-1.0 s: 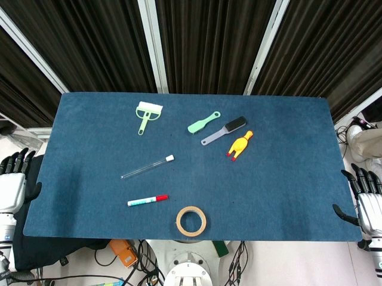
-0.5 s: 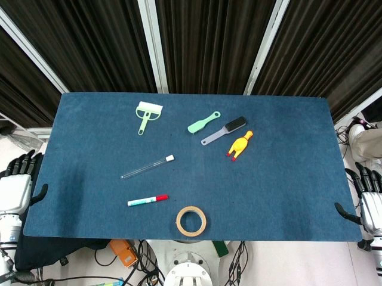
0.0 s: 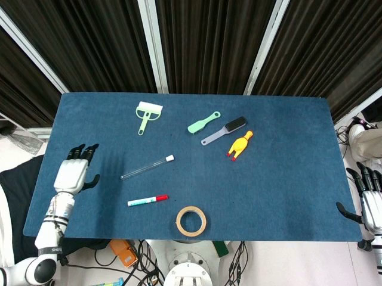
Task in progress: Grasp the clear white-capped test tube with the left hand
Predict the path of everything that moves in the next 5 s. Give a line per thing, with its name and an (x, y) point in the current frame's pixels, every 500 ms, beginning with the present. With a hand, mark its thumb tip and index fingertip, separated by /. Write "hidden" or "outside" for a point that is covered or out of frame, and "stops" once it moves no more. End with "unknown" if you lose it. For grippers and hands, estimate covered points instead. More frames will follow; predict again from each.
clear white-capped test tube: (147, 167) (147, 167) (147, 167) (147, 167) (147, 167) (148, 167) (147, 168) (147, 167) (149, 169) (147, 159) (145, 149)
left robot hand: (98, 175)/(98, 144) (134, 167)/(134, 145) (140, 169)/(140, 153) (145, 173)/(145, 159) (148, 174)/(149, 161) (149, 173)/(150, 162) (149, 172)/(149, 163) (149, 171)/(149, 163) (150, 172)/(152, 164) (143, 163)/(145, 156) (137, 153)/(139, 147)

